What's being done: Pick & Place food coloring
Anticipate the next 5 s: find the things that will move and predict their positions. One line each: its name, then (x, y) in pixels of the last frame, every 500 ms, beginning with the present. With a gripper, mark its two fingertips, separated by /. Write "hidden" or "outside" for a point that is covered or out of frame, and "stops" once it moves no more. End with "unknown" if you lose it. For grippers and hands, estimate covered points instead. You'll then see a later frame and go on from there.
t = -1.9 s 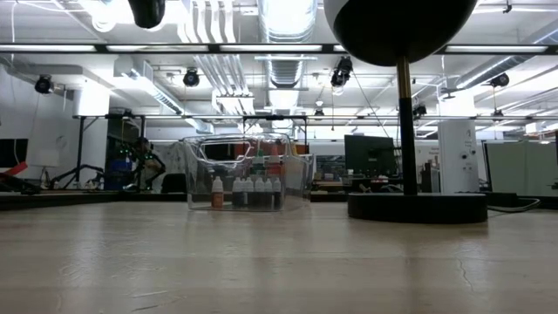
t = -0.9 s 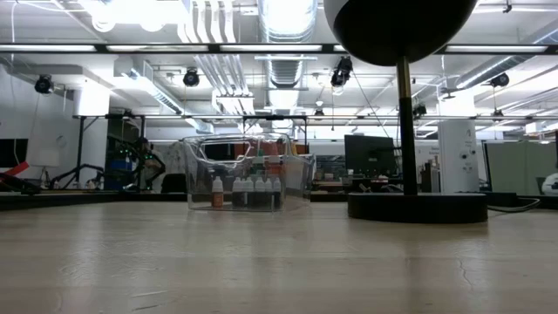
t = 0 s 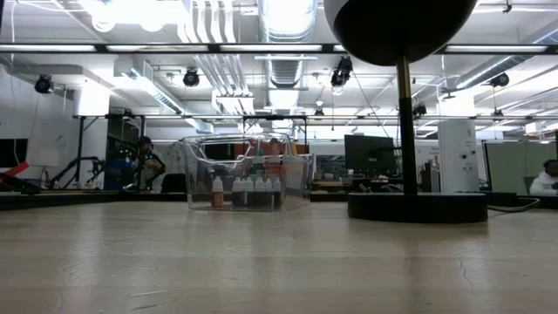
large red food coloring bottle: hidden hidden hidden hidden hidden hidden hidden hidden hidden (234, 3) (238, 50)
robot's left gripper: outside outside outside outside outside outside outside outside outside outside (247, 34)/(251, 25)

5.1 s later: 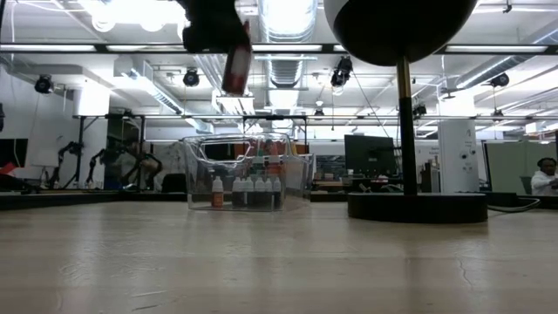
large red food coloring bottle: (239, 61) (249, 111) (266, 142) (277, 163) (277, 175) stops
robot's left gripper: (245, 51)/(248, 43) (251, 103)/(254, 98) (269, 131)/(273, 127) (283, 151)/(287, 147) (278, 163)/(283, 160) (275, 155)/(285, 146) (248, 84)/(258, 71) (232, 33)/outside outside outside outside

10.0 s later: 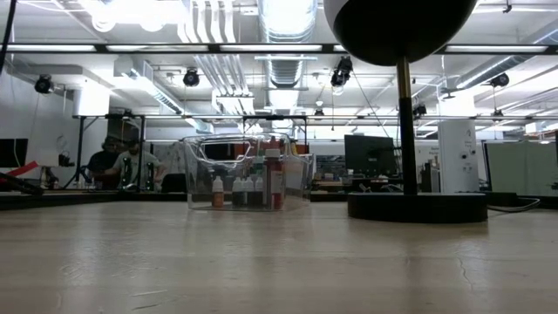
small white-capped food coloring bottle: hidden hidden hidden hidden hidden hidden hidden (224, 6) (216, 72) (215, 122) (221, 150)
robot's left gripper: outside outside outside outside outside outside outside (225, 4)/outside (206, 86)/(209, 84) (219, 122)/(221, 121) (222, 148)/(224, 148)

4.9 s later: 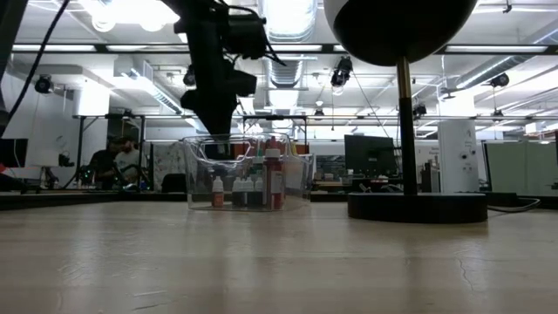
small white-capped food coloring bottle: (221, 143) (222, 176) (225, 190) stops
robot's left gripper: (221, 142)/(223, 142) (220, 178)/(222, 179) (222, 189)/(225, 190) (225, 180)/(234, 181) (242, 128)/(254, 125) (253, 66)/(266, 54) (239, 7)/outside outside outside outside outside

